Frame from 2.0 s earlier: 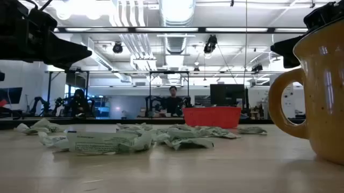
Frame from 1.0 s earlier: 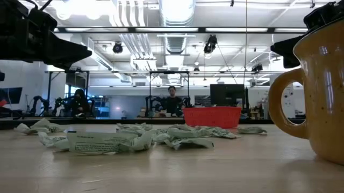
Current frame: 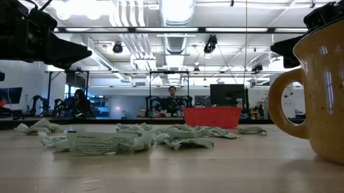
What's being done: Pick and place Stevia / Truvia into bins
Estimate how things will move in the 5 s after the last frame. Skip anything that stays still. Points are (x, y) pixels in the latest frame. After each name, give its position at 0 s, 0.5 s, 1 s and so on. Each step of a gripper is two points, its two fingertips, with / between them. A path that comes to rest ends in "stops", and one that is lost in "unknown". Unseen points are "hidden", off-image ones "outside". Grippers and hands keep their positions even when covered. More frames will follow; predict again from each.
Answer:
robot's left gripper: (92, 62)/(88, 59) (92, 62)/(88, 59) (92, 60)/(88, 57) (93, 40)/(89, 35) (97, 16)/(95, 12) (108, 25)/(108, 23) (124, 64)/(124, 65) (127, 93)/(129, 95) (129, 118)/(128, 120) (124, 123)/(123, 125) (120, 131)/(119, 133)
robot's right gripper: (273, 48)/(271, 50) (273, 48)/(271, 50) (273, 39)/(270, 40) (275, 17)/(272, 19) outside outside (239, 27)/(237, 29) (237, 62)/(236, 63) (243, 64)/(241, 65) stops

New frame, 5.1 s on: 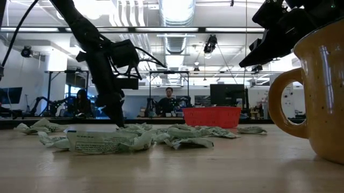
small green sweetener packet: (125, 127) (133, 116) (167, 82) (198, 84) hidden hidden hidden hidden hidden hidden hidden
small green sweetener packet: (252, 130) (252, 130) (252, 130) (252, 130) (252, 130) (247, 126) (240, 120) (234, 115) hidden hidden hidden
robot's left gripper: (119, 133)/(118, 135) (123, 122)/(123, 123) (169, 79)/(170, 79) (200, 96)/(200, 96) (199, 92)/(201, 94) (167, 84)/(166, 84) (143, 72)/(142, 71) (133, 77)/(131, 76) (133, 83)/(131, 82) (138, 94)/(136, 94) (150, 108)/(148, 114)
robot's right gripper: (242, 65)/(240, 67) (244, 69)/(242, 70) (246, 75)/(245, 76) (246, 75)/(245, 76) (250, 82)/(248, 83) (252, 107)/(249, 107) (247, 134)/(244, 133) (233, 120)/(233, 120) (214, 89)/(214, 89) (213, 97)/(214, 95) (207, 84)/(206, 84)

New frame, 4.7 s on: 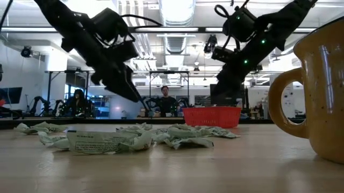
small green sweetener packet: (144, 127) (144, 127) (144, 127) (145, 126) (173, 103) (196, 89) hidden hidden hidden hidden hidden
robot's left gripper: (140, 100)/(137, 102) (150, 116)/(147, 122) (144, 125)/(141, 129) (142, 126)/(141, 127) (169, 106)/(169, 106) (195, 86)/(196, 86) (199, 95)/(200, 96) (184, 95)/(184, 96) (144, 90)/(143, 91) (134, 82)/(133, 82) (134, 83)/(132, 83)
robot's right gripper: (212, 96)/(213, 93) (212, 66)/(209, 68) (229, 53)/(225, 56) (239, 71)/(236, 73) (238, 79)/(235, 80) (237, 81)/(235, 82) (237, 81)/(234, 82) (226, 81)/(224, 82) (221, 118)/(218, 117) (213, 127)/(211, 126) (219, 132)/(218, 132)

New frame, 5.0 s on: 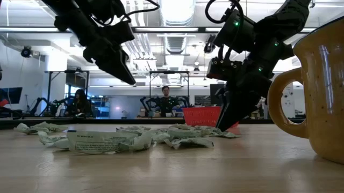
small green sweetener packet: (216, 131) (207, 111) (205, 88) (216, 98) hidden hidden hidden hidden hidden hidden hidden
small green sweetener packet: (178, 128) (178, 128) (178, 128) (178, 128) (178, 128) (178, 127) (179, 127) (179, 126) (179, 122) (193, 103) (202, 91)
robot's left gripper: (134, 83)/(132, 83) (134, 83)/(132, 83) (133, 84)/(132, 84) (136, 85)/(135, 85) (157, 83)/(157, 84) (180, 113)/(181, 115) (178, 120)/(178, 121) (176, 127)/(176, 128) (178, 114)/(178, 114) (200, 82)/(200, 82) (201, 91)/(201, 92)
robot's right gripper: (219, 132)/(218, 132) (208, 120)/(208, 120) (208, 87)/(208, 87) (215, 93)/(215, 93) (212, 94)/(212, 91) (214, 63)/(214, 62) (225, 42)/(224, 43) (231, 57)/(229, 57) (239, 72)/(237, 71) (242, 78)/(241, 77) (243, 79)/(241, 78)

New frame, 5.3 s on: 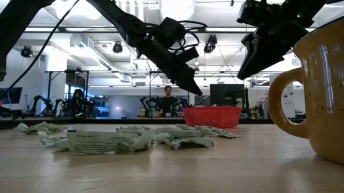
small green sweetener packet: (211, 130) (211, 130) (211, 130) (211, 130) (213, 130) (213, 122) (210, 109) (207, 96) hidden hidden hidden
robot's left gripper: (198, 92)/(200, 94) (166, 98)/(165, 99) (140, 101)/(136, 103) (139, 84)/(136, 84) (139, 85)/(136, 85) (139, 85)/(136, 85) (139, 85)/(136, 85) (139, 85)/(136, 85) (139, 85)/(136, 85) (140, 84)/(137, 84) (173, 97)/(172, 97)
robot's right gripper: (240, 79)/(239, 78) (225, 72)/(224, 71) (218, 105)/(216, 103) (216, 128)/(214, 125) (216, 130)/(216, 128) (223, 134)/(223, 133) (219, 124)/(219, 124) (203, 88)/(203, 88) (211, 97)/(211, 97) (210, 97)/(211, 95) (214, 95)/(212, 95)

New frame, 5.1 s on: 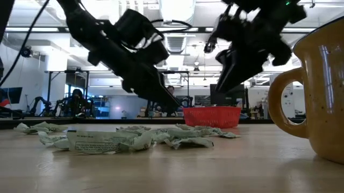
small green sweetener packet: (186, 128) (186, 128) (188, 126) (192, 118) (196, 94) (200, 77) (200, 78) hidden hidden hidden hidden
robot's left gripper: (178, 106)/(177, 107) (184, 117)/(184, 119) (183, 129)/(183, 131) (182, 129)/(182, 129) (191, 92)/(192, 92) (196, 82)/(197, 82) (198, 82)/(198, 82) (199, 77)/(200, 77) (160, 93)/(159, 94) (121, 68)/(119, 67) (110, 72)/(108, 71)
robot's right gripper: (221, 92)/(218, 92) (232, 85)/(229, 85) (230, 84)/(228, 84) (232, 85)/(229, 85) (238, 92)/(235, 92) (238, 93)/(236, 93) (235, 91)/(233, 91) (233, 90)/(231, 89) (232, 90)/(230, 89) (220, 83)/(218, 83) (210, 113)/(211, 110)

